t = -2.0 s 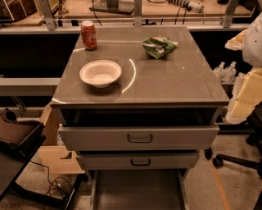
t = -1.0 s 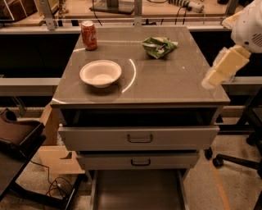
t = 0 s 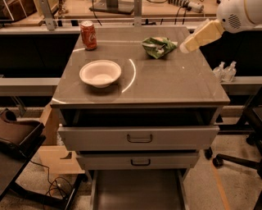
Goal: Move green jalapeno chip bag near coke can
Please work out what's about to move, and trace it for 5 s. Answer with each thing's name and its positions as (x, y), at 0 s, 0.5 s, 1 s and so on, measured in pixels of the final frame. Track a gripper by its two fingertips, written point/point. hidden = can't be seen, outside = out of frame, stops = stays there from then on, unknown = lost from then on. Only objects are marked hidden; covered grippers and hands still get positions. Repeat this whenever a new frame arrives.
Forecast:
robot gripper: (182, 49)/(207, 21) (175, 49)/(198, 23) (169, 48)/(188, 26) (161, 49)/(179, 31) (156, 50)/(171, 34) (148, 52)/(163, 37) (140, 55)/(155, 40) (142, 52)/(155, 39) (145, 49)/(154, 39) (146, 47)/(152, 38) (147, 44)/(152, 36)

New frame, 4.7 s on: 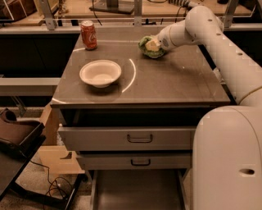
green jalapeno chip bag: (154, 47) (155, 44) (156, 42) (167, 34) (185, 24) (191, 35) (198, 46) (193, 37) (180, 26) (162, 18) (144, 22)
robot gripper: (146, 46)/(151, 38) (148, 42)/(152, 35) (150, 39)/(153, 33) (162, 29)/(165, 22) (181, 18)/(184, 9) (188, 30)/(192, 21) (196, 42)/(201, 32) (190, 32)/(194, 23) (176, 20)/(180, 12) (158, 13)/(161, 6) (139, 17)/(142, 10)

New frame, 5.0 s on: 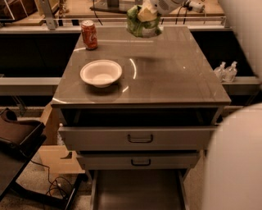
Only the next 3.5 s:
green jalapeno chip bag: (144, 22) (130, 20) (124, 22) (122, 25) (120, 28) (114, 33) (112, 36) (111, 37)
robot gripper: (139, 17)/(142, 10) (125, 16)/(128, 9) (119, 18)/(121, 11) (117, 21)/(119, 15) (115, 25)/(116, 19) (110, 30)/(112, 24) (107, 32)/(110, 26) (107, 34)/(109, 27)

